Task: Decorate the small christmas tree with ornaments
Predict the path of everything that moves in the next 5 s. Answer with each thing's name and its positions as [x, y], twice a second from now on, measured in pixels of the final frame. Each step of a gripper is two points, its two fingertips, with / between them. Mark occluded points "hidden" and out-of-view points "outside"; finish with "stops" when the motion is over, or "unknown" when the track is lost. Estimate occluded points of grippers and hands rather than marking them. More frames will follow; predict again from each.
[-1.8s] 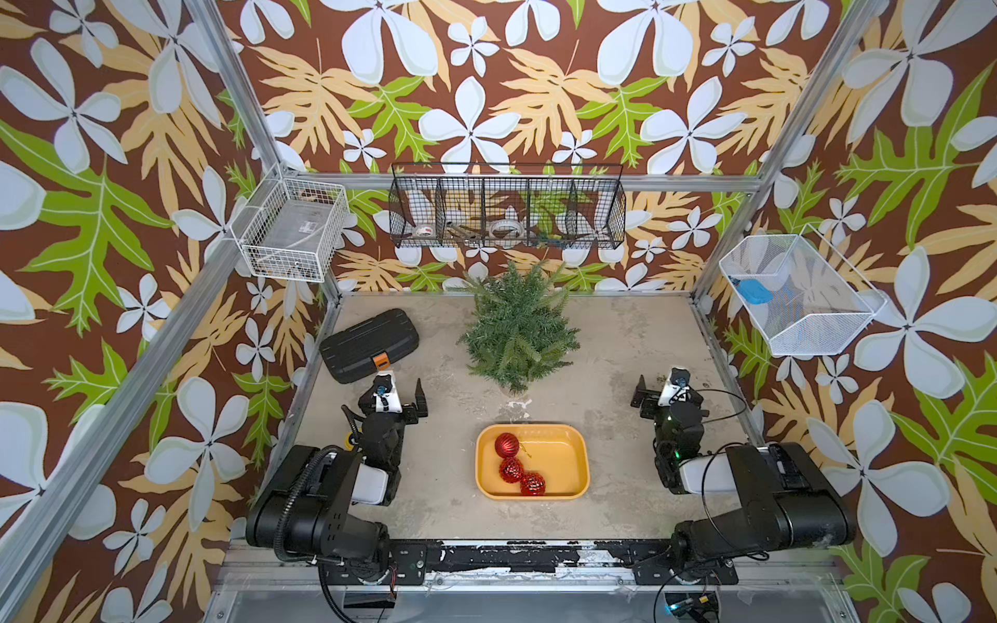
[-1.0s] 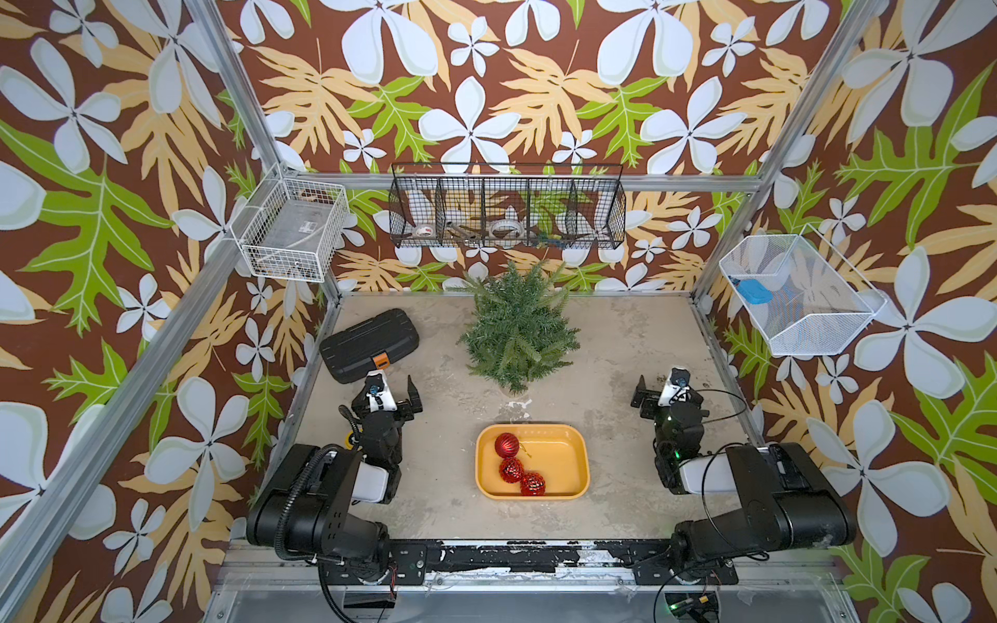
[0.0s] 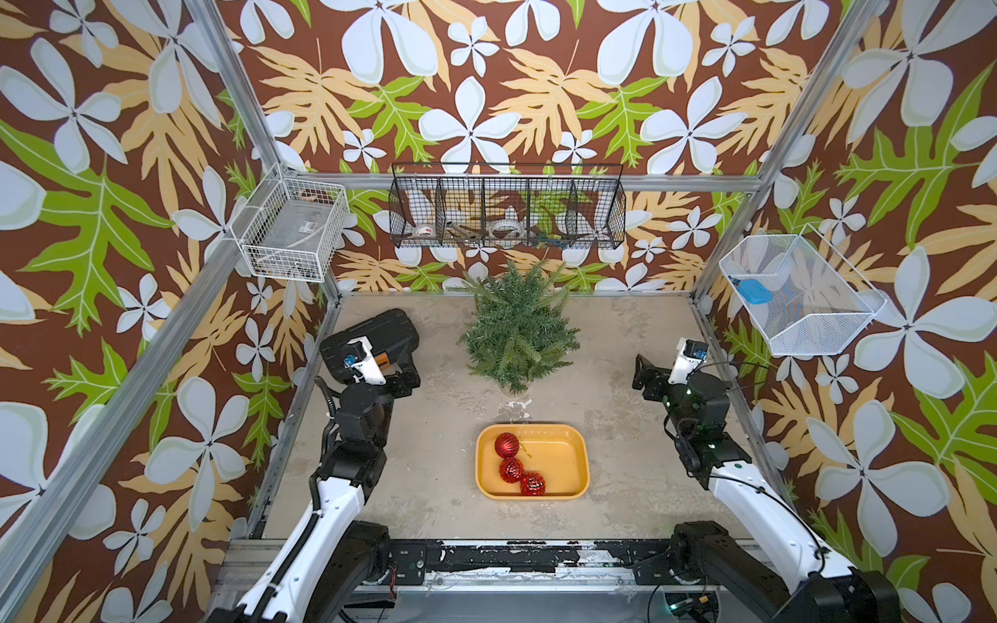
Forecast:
red patterned ball ornament: [533, 484] [533, 484] [533, 484] [533, 484] [533, 484] [536, 477] [548, 450] [555, 419] [562, 398] stops
robot's left gripper: [371, 356]/[408, 347] [422, 387]/[458, 385] [442, 406]/[480, 409] [434, 402]/[471, 405] [440, 401]/[475, 405] [441, 401]/[476, 406] [449, 399]/[481, 407] [479, 397]/[497, 425] [524, 397]/[546, 451] [548, 381]/[575, 431] [560, 378]/[586, 418]
robot's right gripper: [640, 357]/[675, 363] [604, 382]/[633, 380] [565, 428]/[583, 420] [537, 476]/[558, 466] [527, 489]/[550, 478] [525, 488]/[544, 479] [538, 451]/[557, 444] [545, 418]/[558, 413] [560, 388]/[565, 388] stops

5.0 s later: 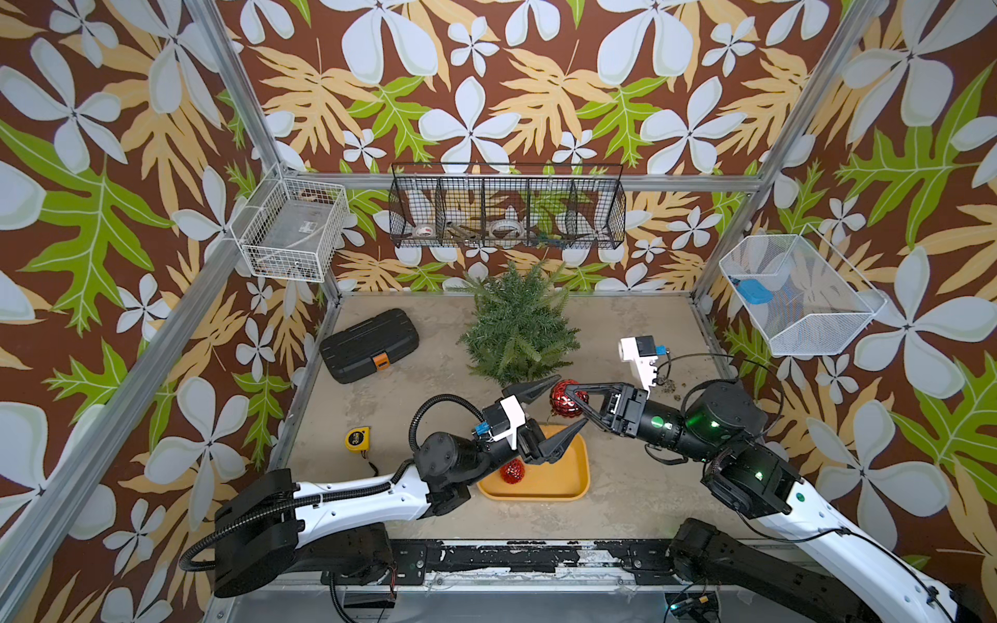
red patterned ball ornament: [567, 399] [570, 402] [570, 419] [569, 436] [569, 450] [571, 443] [581, 394] [583, 353] stops
robot's left gripper: [560, 378]/[586, 418] [564, 385]/[584, 417] [578, 416]/[589, 454] [569, 433]/[577, 469] [568, 434]/[576, 470] [565, 426]/[577, 476] [506, 385]/[541, 436] [533, 372]/[556, 417] [547, 370]/[562, 399] [542, 361]/[556, 384] [547, 365]/[554, 375]
robot's right gripper: [565, 389]/[564, 393] [569, 392]/[567, 395] [561, 419]/[569, 413] [564, 461]/[572, 451] [564, 461]/[572, 452] [564, 456]/[571, 450] [570, 400]/[581, 391] [577, 361]/[582, 348] stops

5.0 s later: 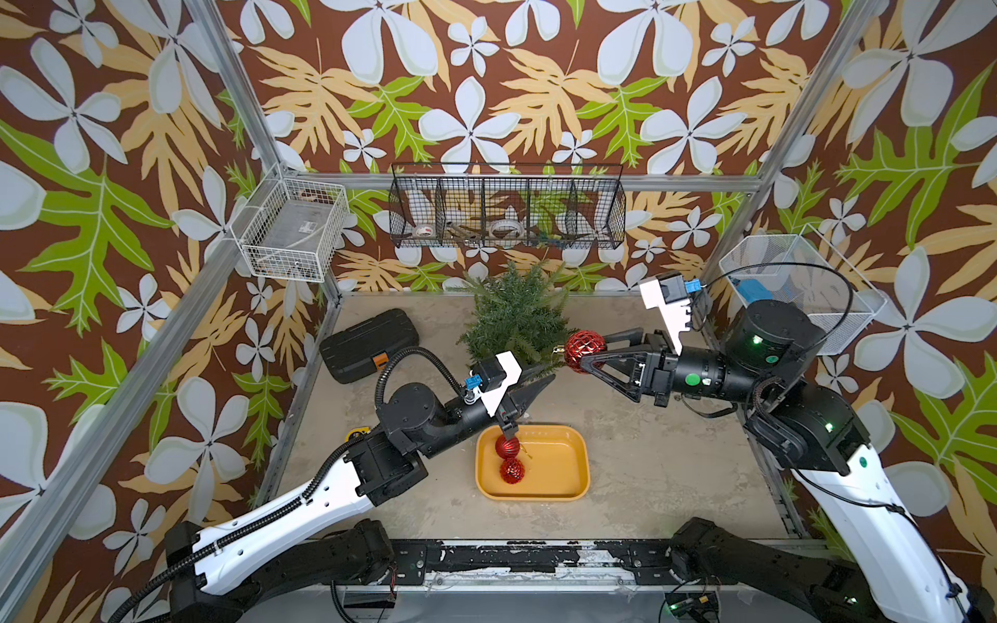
red patterned ball ornament: [586, 350] [588, 346] [596, 323] [608, 289] [605, 278] [598, 273] [591, 271] [587, 270] [583, 270] stops
robot's left gripper: [547, 365]/[554, 375] [551, 365]/[554, 368] [569, 345]/[570, 346] [573, 303]/[574, 304] [571, 283]/[572, 284] [565, 268]/[567, 269] [560, 267]/[561, 268] [555, 265]/[556, 266] [554, 267]/[555, 267] stops
robot's right gripper: [581, 360]/[583, 347] [581, 358]/[585, 344] [589, 331]/[599, 322] [604, 288]/[617, 287] [587, 280]/[600, 280] [589, 274]/[603, 273] [583, 273]/[597, 273] [577, 269]/[591, 269] stops

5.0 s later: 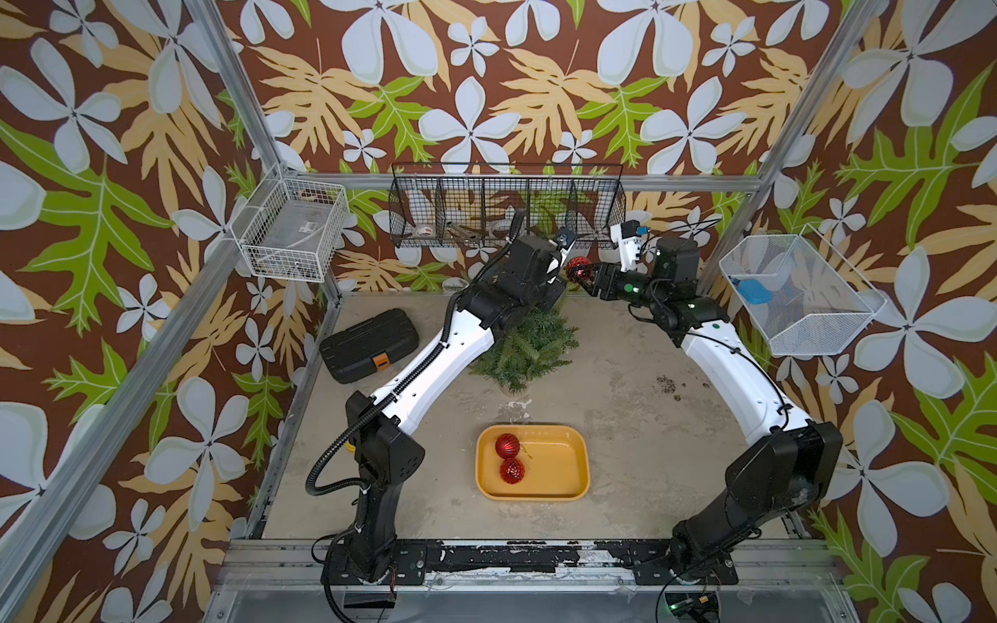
red patterned ball ornament: [578, 271] [581, 263] [578, 265] [575, 269] [576, 277] [570, 290] [566, 290] [563, 290] stops
robot's left gripper: [549, 272]/[550, 273] [550, 272]/[551, 272] [550, 271]/[551, 272] [551, 272]/[552, 273] [550, 270]/[559, 277] [554, 250]/[569, 262] [537, 249]/[556, 264] [510, 298]/[528, 310] [484, 372]/[505, 378] [493, 462]/[515, 465] [499, 476]/[530, 481]
robot's right gripper: [571, 271]/[583, 272] [572, 263]/[584, 264] [570, 258]/[581, 259] [567, 268]/[579, 269] [568, 278]/[580, 279] [566, 279]/[583, 280] [578, 279]/[599, 279] [584, 301]/[603, 301] [588, 348]/[606, 344] [592, 385]/[610, 383] [589, 391]/[607, 388]

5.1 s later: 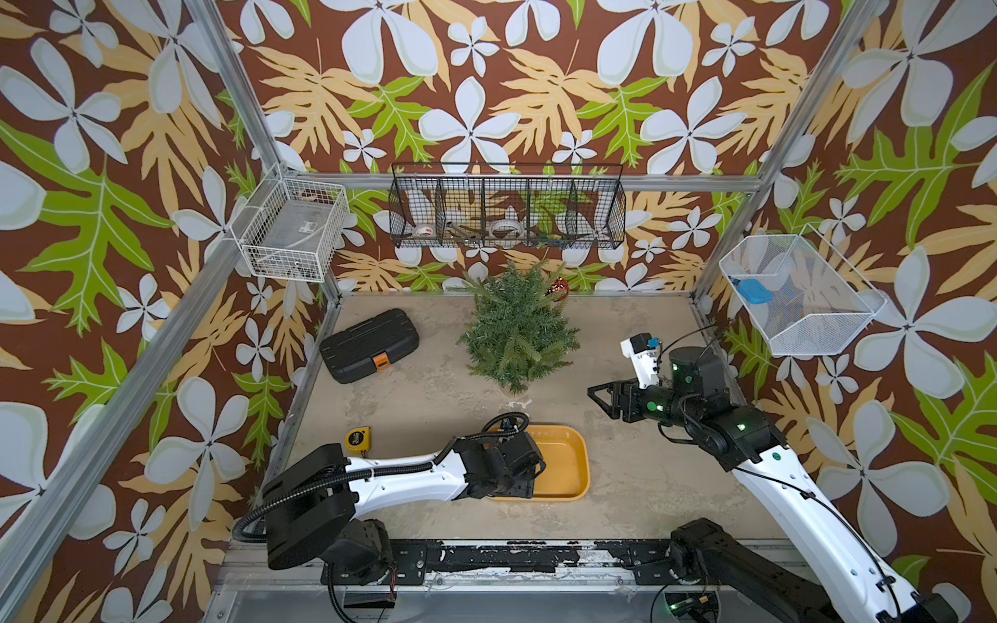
red patterned ball ornament: hidden hidden [517, 425] [514, 435] [511, 452] [506, 458] [505, 453] [505, 450] [511, 438] stops
robot's left gripper: [501, 476]/[531, 481] [504, 468]/[528, 472] [508, 442]/[532, 447] [512, 417]/[531, 438] [509, 439]/[515, 477] [510, 443]/[514, 480] [507, 438]/[513, 474] [509, 434]/[515, 471] [502, 418]/[516, 465] [513, 412]/[526, 455] [516, 413]/[528, 454]
robot's right gripper: [589, 392]/[607, 389] [588, 394]/[607, 391] [589, 389]/[606, 385] [586, 388]/[595, 376] [560, 450]/[553, 423] [516, 471]/[515, 454] [509, 464]/[509, 453] [507, 459]/[507, 450] [514, 446]/[512, 437] stops

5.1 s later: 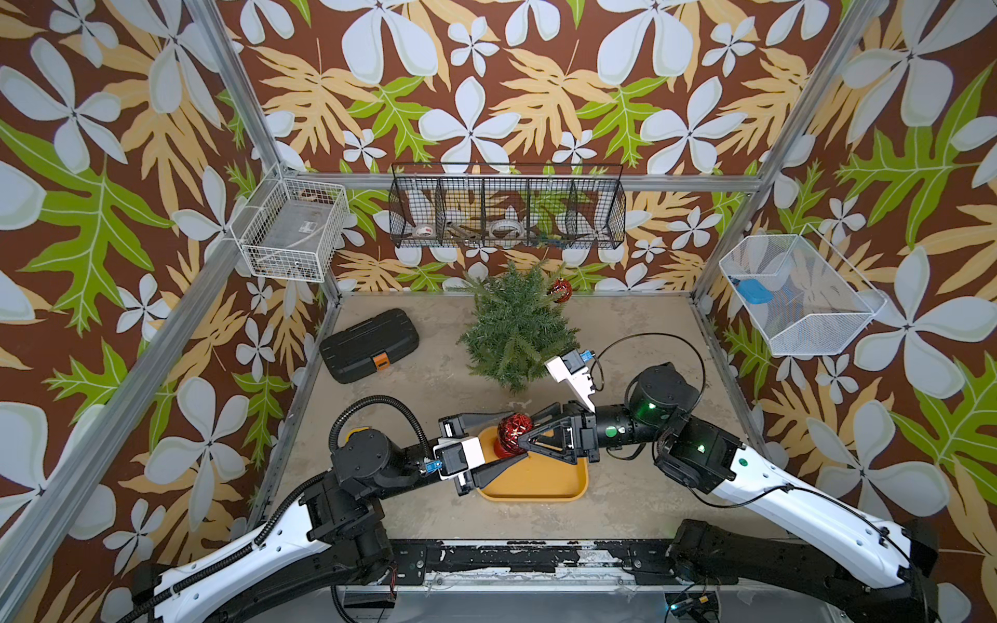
red patterned ball ornament: [516, 431] [517, 419] [515, 406] [514, 411] [511, 414] [504, 411] [502, 402] [500, 392] [477, 372] [470, 354] [469, 349]
robot's left gripper: [517, 415]/[528, 452] [515, 409]/[528, 446] [510, 380]/[526, 413] [515, 395]/[526, 432] [509, 394]/[519, 434] [506, 394]/[516, 435] [503, 388]/[518, 423] [492, 380]/[514, 403] [465, 359]/[487, 373] [458, 341]/[479, 356] [465, 339]/[483, 363]
robot's right gripper: [518, 441]/[515, 432] [530, 438]/[528, 420] [574, 429]/[578, 403] [562, 438]/[561, 402] [535, 444]/[536, 414] [542, 431]/[542, 423] [548, 410]/[549, 408] [530, 387]/[530, 386] [520, 365]/[520, 364] [510, 329]/[511, 329] [515, 362]/[525, 343]

